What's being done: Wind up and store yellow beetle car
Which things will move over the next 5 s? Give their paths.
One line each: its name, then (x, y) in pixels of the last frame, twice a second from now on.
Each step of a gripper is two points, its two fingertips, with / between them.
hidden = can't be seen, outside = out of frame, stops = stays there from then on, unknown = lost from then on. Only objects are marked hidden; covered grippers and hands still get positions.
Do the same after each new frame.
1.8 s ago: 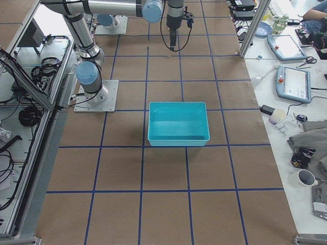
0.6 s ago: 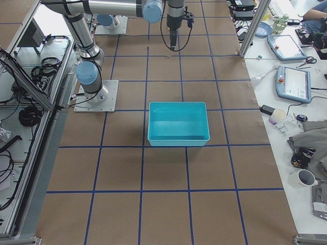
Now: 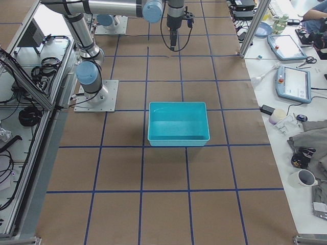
robot's left gripper: outside outside outside outside (176, 1)/(168, 5) (176, 10)/(165, 11) (175, 16)/(165, 16) (177, 18)/(168, 19) (177, 20)/(168, 21) (176, 23)/(168, 24) (176, 24)/(168, 24)

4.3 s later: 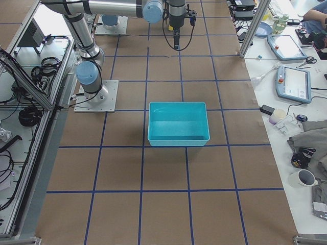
yellow beetle toy car: (171, 28) (171, 28) (171, 28) (171, 28) (170, 26) (170, 23) (170, 21) (170, 19) (169, 18) (169, 20) (172, 35)
robot's left gripper: (177, 23)/(168, 24) (176, 23)/(168, 24) (176, 25)/(167, 25) (174, 26)/(169, 26) (174, 25)/(169, 25) (174, 22)/(169, 22) (173, 18)/(168, 19) (172, 17)/(168, 17) (172, 16)/(167, 17) (175, 15)/(166, 16) (175, 15)/(166, 15)

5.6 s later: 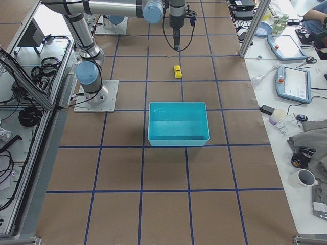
yellow beetle toy car: (177, 71) (179, 83) (181, 95) (182, 101) stops
robot's left gripper: (175, 14)/(166, 15) (175, 14)/(166, 15) (180, 8)/(171, 10) outside/(177, 3) outside/(177, 1) outside outside outside stops
robot's right gripper: (176, 40)/(176, 50) (176, 41)/(176, 51) (178, 47)/(178, 57) (184, 53)/(190, 63) (184, 62)/(196, 69) (181, 77)/(195, 81) (183, 87)/(197, 88) (183, 92)/(197, 93) (180, 97)/(194, 99) (178, 99)/(191, 102) (181, 102)/(189, 103)

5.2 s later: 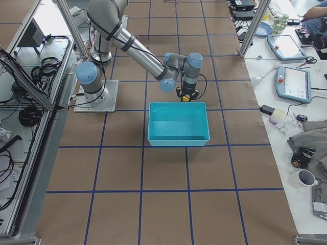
yellow beetle toy car: (185, 102) (189, 91) (192, 87) (192, 98) (187, 111) (181, 124) stops
robot's right gripper: (182, 101)/(189, 102) (186, 88)/(193, 89) (191, 79)/(199, 80) (188, 96)/(196, 98) (181, 114)/(189, 115) (177, 120)/(185, 122) (177, 120)/(185, 122) (179, 111)/(193, 117) (187, 92)/(196, 102) (186, 72)/(186, 85) (182, 53)/(179, 64)

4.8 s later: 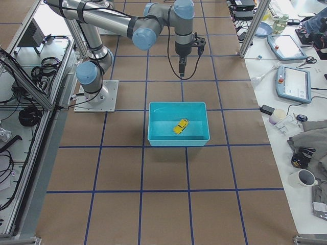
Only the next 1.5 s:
robot's right gripper: (184, 61)/(181, 73) (181, 48)/(178, 58) (181, 47)/(177, 57) (179, 41)/(175, 51)

